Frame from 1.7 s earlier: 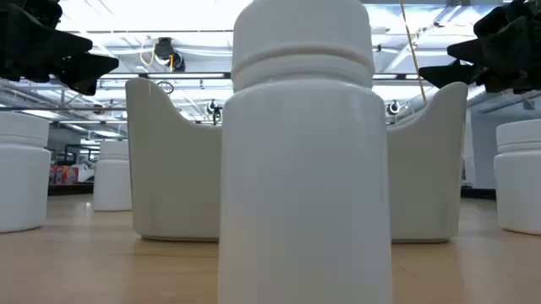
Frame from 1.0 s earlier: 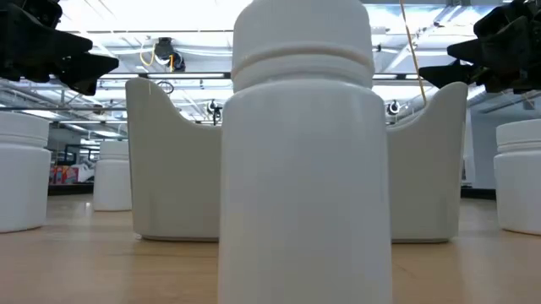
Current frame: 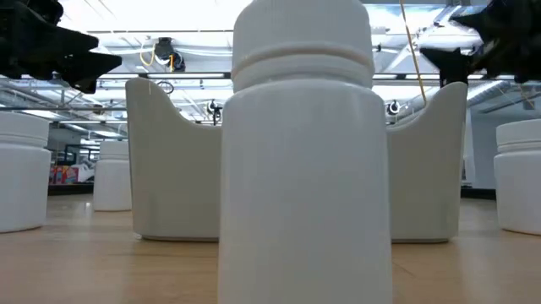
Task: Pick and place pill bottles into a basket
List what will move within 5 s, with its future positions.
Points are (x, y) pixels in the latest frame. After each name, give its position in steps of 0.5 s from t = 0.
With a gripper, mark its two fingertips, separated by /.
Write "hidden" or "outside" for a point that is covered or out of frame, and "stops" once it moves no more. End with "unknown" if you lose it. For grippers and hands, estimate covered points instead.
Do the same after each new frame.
white pill bottle: (533, 177) (533, 177) (533, 177) (533, 177) (533, 177) (533, 177) (533, 177) (533, 177) (533, 177) (535, 175) (479, 131)
robot's left gripper: (120, 58)/(97, 39) outside outside (131, 34)/outside (132, 36)/outside (131, 27)/outside stops
robot's right gripper: (443, 27)/(418, 58) (420, 33)/(411, 70) outside/(416, 36) outside (481, 32)/(475, 68) (501, 90)/(497, 111) (516, 124)/(508, 143) (516, 124)/(508, 143) (515, 126)/(510, 139) (526, 128)/(518, 138) (466, 71)/(466, 86)

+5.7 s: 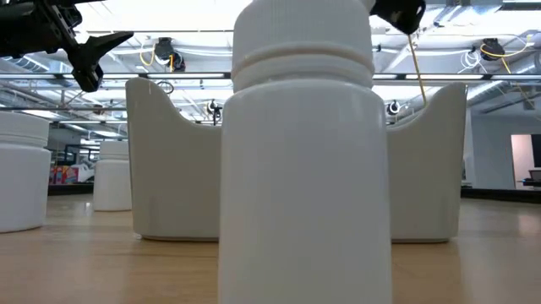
robot's right gripper: outside/(340, 13) (313, 9)/(317, 33) (331, 99)/(334, 111) (331, 132)/(334, 140) (328, 133)/(332, 146) (324, 73)/(328, 99) (318, 85)/(329, 94) (335, 119)/(350, 126) (346, 146)/(361, 151) (345, 139)/(360, 146) (331, 126)/(346, 140)

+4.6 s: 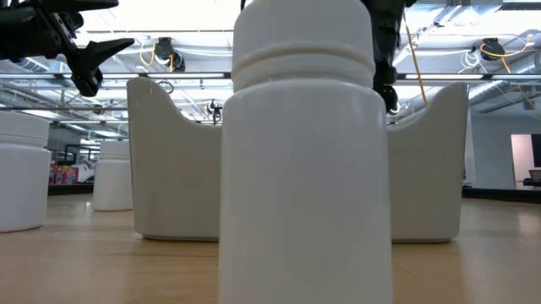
robot's right gripper: (342, 132)/(357, 141) (333, 129)/(347, 140) (337, 142)/(352, 150) (343, 151)/(356, 157) (339, 155)/(351, 162) (342, 157)/(349, 161) (334, 108)/(341, 117) outside/(314, 17) (307, 1)/(311, 31) (330, 58)/(333, 81) (367, 111)/(367, 123)

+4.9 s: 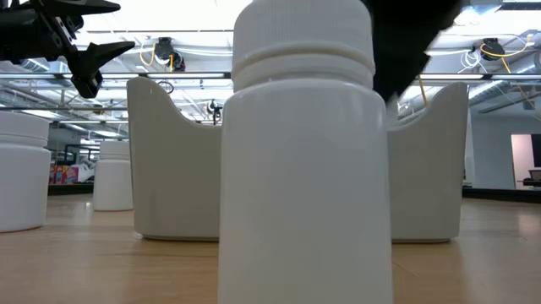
white pill bottle: (371, 145) (373, 158) hidden hidden (377, 165) stops
white pill bottle: (115, 177) (115, 177) (115, 177) (115, 177) (115, 177) (115, 177) (115, 177) (115, 177) (115, 177) (115, 177) (98, 177)
robot's left gripper: (133, 43)/(117, 7) (133, 43)/(117, 7) (133, 43)/(117, 7) (133, 43)/(117, 7) (133, 44)/(117, 8) (133, 47)/(118, 12) (133, 62)/(128, 32) (152, 94)/(156, 73) (141, 130)/(146, 116) (134, 136)/(140, 123) (131, 152)/(138, 143)
robot's right gripper: (361, 106)/(362, 120) (366, 116)/(366, 128) (370, 129)/(369, 141) (371, 120)/(369, 142) (377, 74)/(371, 109) outside outside outside outside stops

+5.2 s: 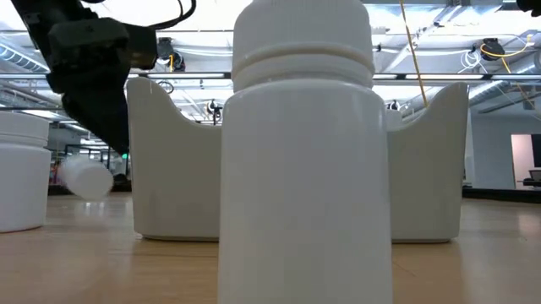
white pill bottle: (87, 177) (62, 189) (56, 189) (74, 189) (62, 188) (45, 189) (37, 189) (36, 189) (46, 189) (57, 189) (65, 189)
robot's left gripper: (128, 153)/(135, 143) (116, 156)/(113, 150) (58, 134)/(13, 129) (90, 150)/(46, 160) (103, 189)/(63, 205) (112, 182)/(87, 192) (63, 171)/(38, 171) (30, 171)/(1, 174) (30, 168)/outside (55, 172)/(12, 184) (61, 182)/(20, 196)

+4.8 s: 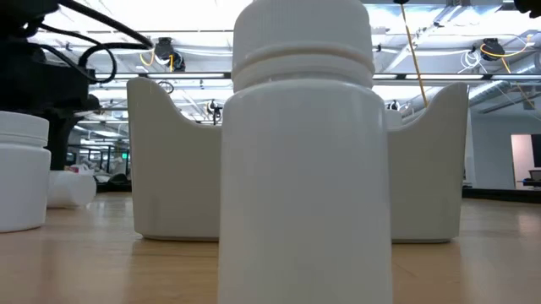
white pill bottle: (63, 189) (68, 189) (74, 189) (84, 187) (99, 131) (138, 82) (158, 53) (158, 47) (157, 47) (156, 48) (194, 39)
robot's left gripper: (57, 181)/(12, 195) (71, 186)/(35, 196) (77, 198)/(47, 207) (80, 195)/(61, 203) (110, 144)/(99, 143) (160, 85)/(153, 69) (169, 73)/(160, 52) (170, 67)/(161, 45) (169, 68)/(160, 46) (170, 67)/(160, 45) (170, 65)/(158, 37)
robot's right gripper: outside outside outside outside outside outside outside/(218, 22) outside/(185, 40) outside/(174, 44) (168, 22)/(174, 43) (203, 10)/(208, 32)

